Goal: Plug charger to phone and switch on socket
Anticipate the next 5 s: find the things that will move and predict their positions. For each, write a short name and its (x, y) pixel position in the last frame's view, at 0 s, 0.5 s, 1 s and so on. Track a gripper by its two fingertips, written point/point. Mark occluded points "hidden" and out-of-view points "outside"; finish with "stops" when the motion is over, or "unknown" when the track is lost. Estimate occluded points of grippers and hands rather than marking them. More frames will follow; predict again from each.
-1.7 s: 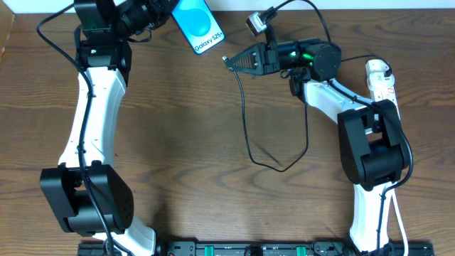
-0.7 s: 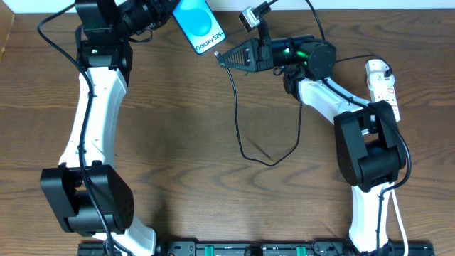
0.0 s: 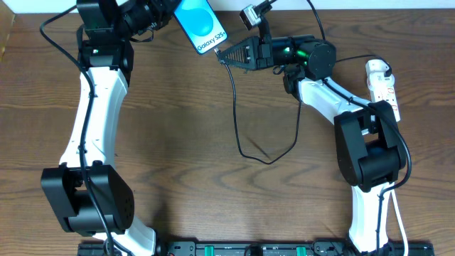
blue-screen smartphone: (198, 21) (199, 20) (200, 20) (200, 20) (201, 19) (201, 19) (202, 20) (203, 23) (204, 26) (203, 29) (193, 31)
left gripper: (183, 0)/(185, 7) (184, 0)/(186, 7) (185, 0)/(187, 7) (186, 0)/(187, 7) (186, 0)/(187, 7) (186, 0)/(188, 7) (187, 0)/(189, 7) (190, 0)/(190, 8) (193, 0)/(192, 9) (194, 0)/(192, 11) (185, 3)/(183, 13)
right gripper: (218, 55)/(220, 60) (219, 54)/(220, 60) (219, 54)/(220, 60) (221, 52)/(222, 58) (222, 51)/(224, 56) (221, 51)/(223, 57) (220, 52)/(221, 57) (218, 54)/(220, 59) (220, 52)/(221, 60) (233, 35)/(234, 50) (242, 40)/(245, 57)

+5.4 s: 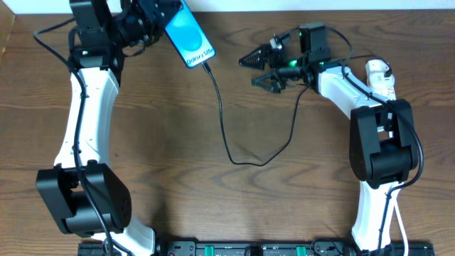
blue-screen smartphone: (187, 35) (186, 62) (202, 91) (239, 110) (263, 105) (262, 106) (261, 111) (262, 114) (260, 117) (259, 120) (260, 121)
black charging cable: (283, 107) (281, 122) (287, 137) (304, 146) (317, 145) (317, 146) (318, 147) (319, 149) stops
left gripper: (181, 6)/(178, 16) (183, 40)/(179, 46) (203, 71)/(198, 77) (244, 91)/(238, 95) (268, 86)/(261, 91) (266, 89)/(260, 93) (265, 94)/(258, 98) (265, 98)/(258, 101) (264, 100)/(257, 104) (263, 103)/(256, 106) (265, 105)/(257, 107)
right gripper: (240, 62)/(252, 82) (254, 70)/(268, 84) (273, 63)/(279, 70) (281, 63)/(285, 72) (281, 66)/(285, 74) stops

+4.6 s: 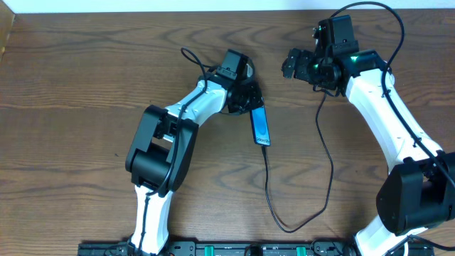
left gripper: (263, 104)/(256, 107) (265, 105)/(257, 108) (266, 105)/(256, 108) (267, 105)/(255, 108) (257, 102)/(247, 105) (208, 74)/(210, 93) (171, 58)/(182, 89) (165, 59)/(177, 91) stops
right gripper: (282, 68)/(286, 77) (283, 69)/(286, 77) (283, 69)/(287, 78) (283, 69)/(287, 78) (283, 71)/(287, 79) (284, 73)/(287, 81) (284, 73)/(287, 81) (287, 74)/(291, 82) (355, 58)/(360, 67) (392, 54)/(397, 62) (381, 64)/(385, 71)

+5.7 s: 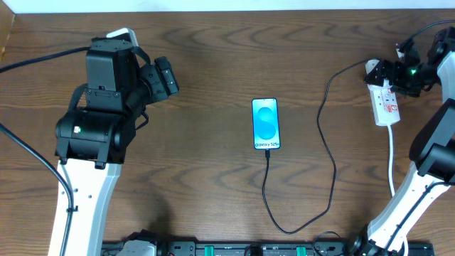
left gripper: (165, 59)/(177, 91) (165, 59)/(177, 91) (165, 59)/(177, 91) (165, 59)/(177, 91) (165, 59)/(177, 91) (165, 59)/(177, 91) (165, 59)/(177, 91) (165, 59)/(177, 91) (165, 59)/(177, 91) (165, 59)/(177, 91) (145, 79)/(169, 94)
right gripper: (365, 78)/(369, 83) (363, 78)/(368, 83) (363, 77)/(368, 82) (363, 77)/(368, 83) (359, 79)/(371, 86) (355, 81)/(374, 90) (356, 84)/(381, 95) (371, 88)/(400, 104) (395, 67)/(404, 73) stops

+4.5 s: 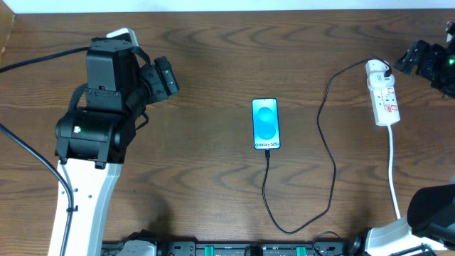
left gripper: (165, 59)/(177, 91) (145, 79)/(169, 94) (125, 100)/(160, 97) (109, 116)/(146, 109) (103, 130)/(139, 122) (111, 141)/(145, 132) (117, 147)/(148, 136) (118, 149)/(149, 137) (118, 149)/(149, 137) (119, 147)/(153, 138) (120, 145)/(158, 140)

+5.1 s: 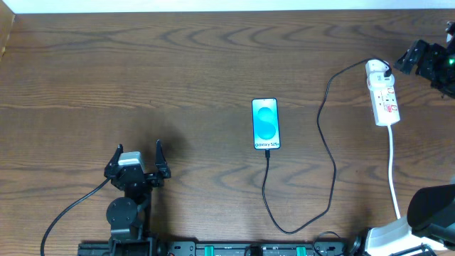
right gripper: (395, 66)/(404, 73) (395, 66)/(404, 73) (411, 53)/(413, 66) (377, 63)/(381, 89) (347, 126)/(385, 131) (349, 140)/(392, 143) stops

